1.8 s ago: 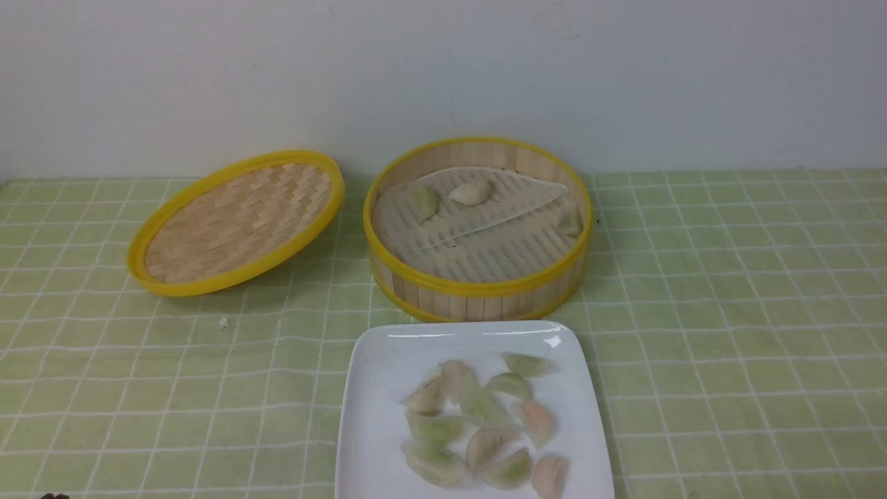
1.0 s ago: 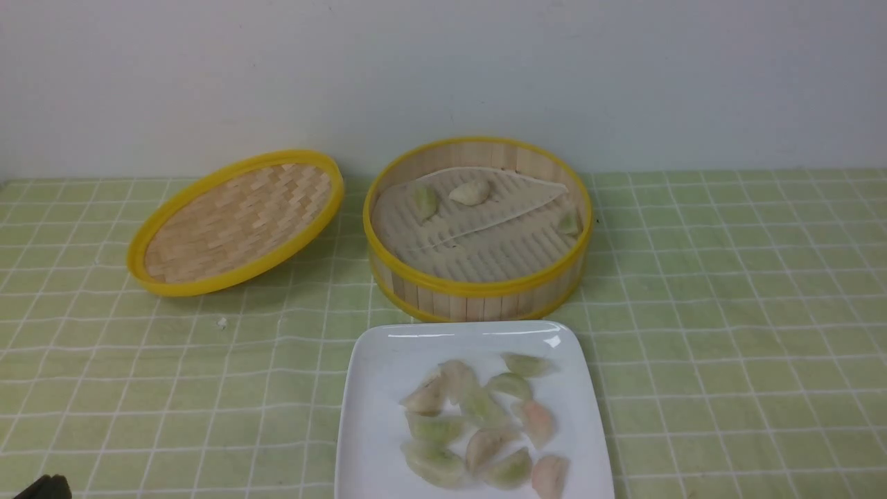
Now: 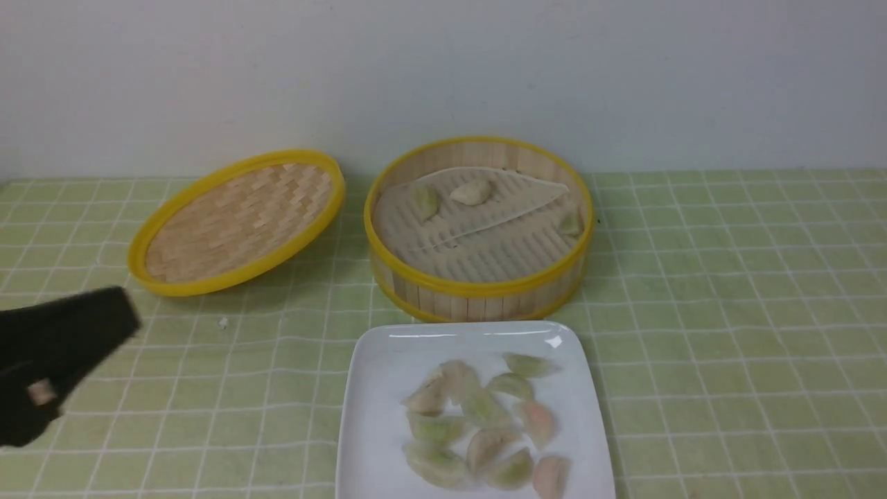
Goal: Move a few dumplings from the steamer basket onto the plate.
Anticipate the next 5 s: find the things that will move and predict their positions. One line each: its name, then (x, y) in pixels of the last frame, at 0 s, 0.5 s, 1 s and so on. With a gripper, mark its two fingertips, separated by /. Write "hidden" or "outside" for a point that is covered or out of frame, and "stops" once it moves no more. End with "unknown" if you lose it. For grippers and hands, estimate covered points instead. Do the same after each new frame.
green dumpling: (425, 202) (425, 202) (425, 202) (425, 202) hidden hidden hidden (398, 374) stops
robot's left gripper: (122, 309)/(122, 309) (331, 248)/(331, 248) (412, 173)/(412, 173) (415, 177)/(432, 186) (416, 195)/(442, 209) (417, 154)/(432, 162) (436, 197)/(456, 206) (402, 356)/(419, 368) (377, 334)/(403, 350) (314, 299)/(314, 299) (276, 303)/(276, 303)
robot's right gripper: outside outside outside outside outside outside outside (885, 316)/(885, 316) (677, 204)/(690, 202) (567, 189)/(607, 171) (539, 224)/(572, 198)

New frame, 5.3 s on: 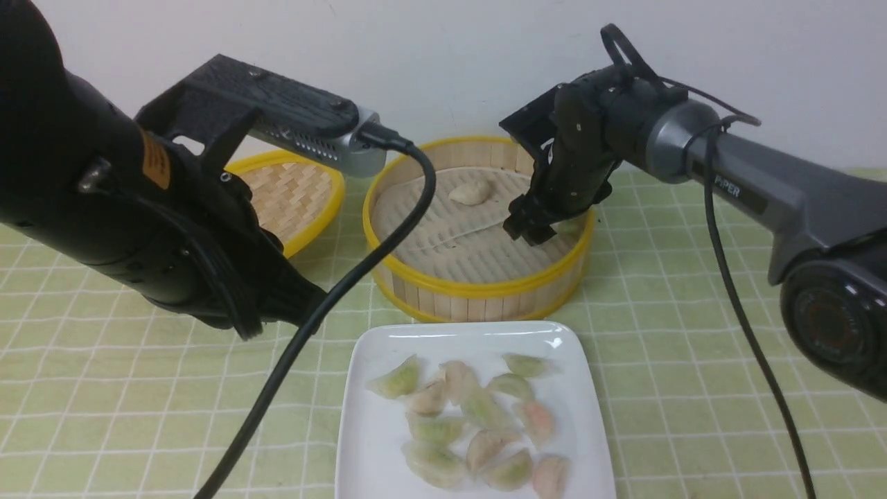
robot's left gripper: (276, 304)/(276, 304) (276, 304)/(276, 304) (268, 302)/(268, 302) (264, 307)/(264, 307) (257, 302)/(257, 302) (257, 302)/(257, 302) (256, 302)/(256, 302) (256, 302)/(256, 302) (255, 303)/(255, 303) (255, 303)/(255, 303) (244, 295)/(244, 295)
robot's right gripper: (532, 238)/(566, 214) (496, 217)/(531, 197) (537, 237)/(570, 212) (513, 242)/(537, 222) (541, 226)/(566, 202) (545, 239)/(569, 214) (521, 224)/(521, 224) (523, 209)/(539, 193) (535, 229)/(568, 204) (505, 245)/(538, 224) (499, 215)/(533, 192)

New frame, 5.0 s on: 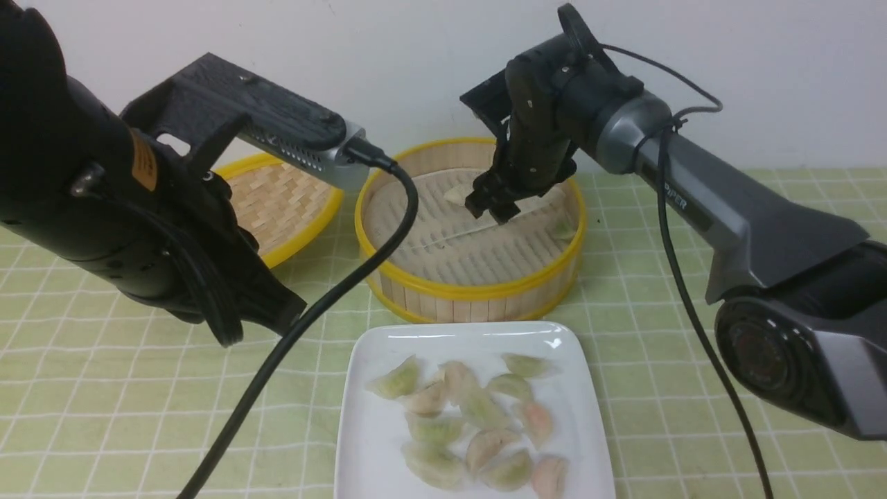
green dumpling: (561, 226) (561, 226) (571, 225) (560, 230) (539, 238) (533, 239) (523, 218) (509, 300) (498, 387) stops
robot's left gripper: (244, 295)/(244, 295) (232, 286)/(232, 286) (224, 280)/(224, 280) (223, 281)/(223, 281) (222, 281)/(222, 281) (219, 278)/(219, 278) (219, 278)/(219, 278) (221, 275)/(221, 275) (226, 269)/(226, 269) (223, 273)/(223, 273) (210, 288)/(210, 288)
robot's right gripper: (499, 215)/(533, 192) (523, 227)/(558, 204) (534, 225)/(571, 208) (534, 234)/(562, 219) (510, 188)/(512, 187) (510, 243)/(550, 229) (513, 240)/(537, 231) (480, 288)/(507, 278) (450, 340)/(501, 317) (469, 175)/(518, 161) (462, 187)/(500, 158)

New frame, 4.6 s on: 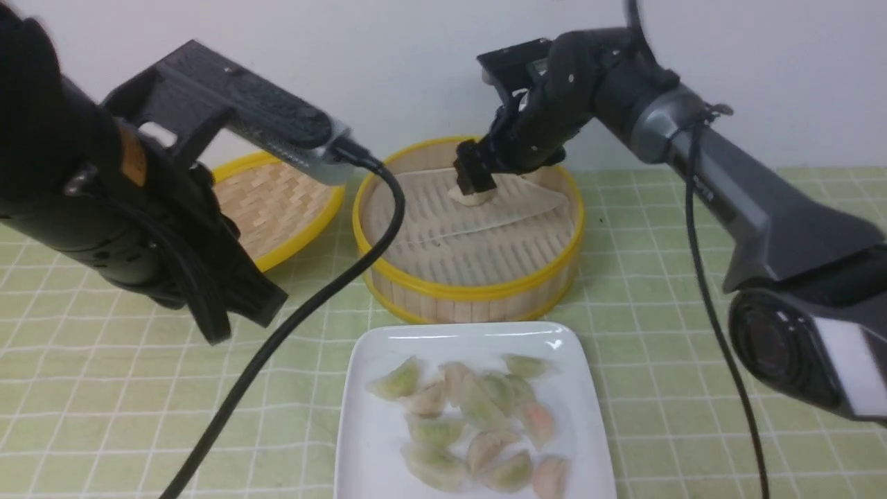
pale white dumpling: (470, 193) (472, 194) (471, 194) (470, 193) (470, 193) hidden hidden (462, 161) (433, 118) (406, 285) (392, 422)
robot's left gripper: (220, 276)/(220, 276) (207, 291)/(207, 291) (236, 240)/(236, 240) (435, 116)/(435, 116) (474, 164)/(485, 172) (468, 171)/(496, 202) (472, 193)/(494, 223) (458, 170)/(462, 174) (419, 133)/(423, 137) (378, 230)/(384, 233) (395, 447)/(414, 462)
robot's right gripper: (463, 186)/(510, 169) (463, 187)/(501, 160) (472, 166)/(512, 154) (605, 131)/(605, 131) (693, 219)/(693, 219) (684, 219)/(684, 219) (658, 221)/(658, 221) (629, 221)/(629, 221) (621, 220)/(621, 220) (647, 214)/(647, 214) (693, 279)/(693, 279)

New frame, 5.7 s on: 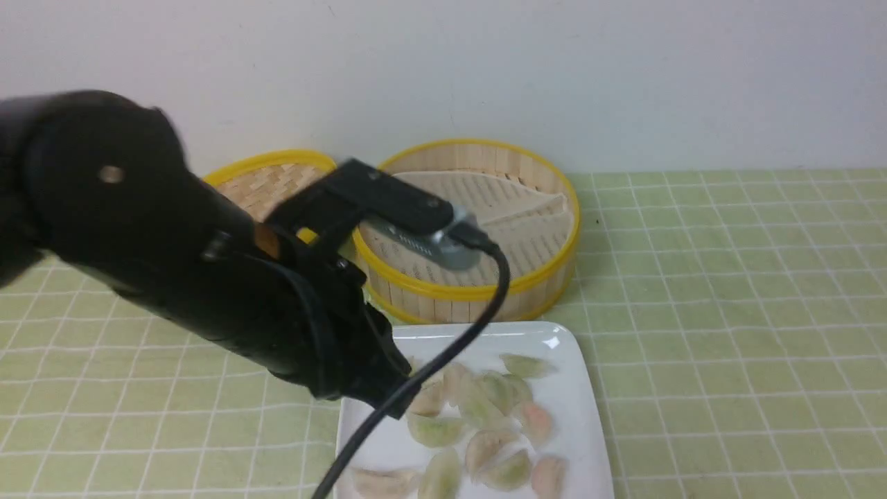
robot's left gripper: (398, 386)/(399, 387) (215, 307)/(215, 307) (112, 413)/(112, 413) (134, 429)/(134, 429) (37, 424)/(37, 424) outside stops

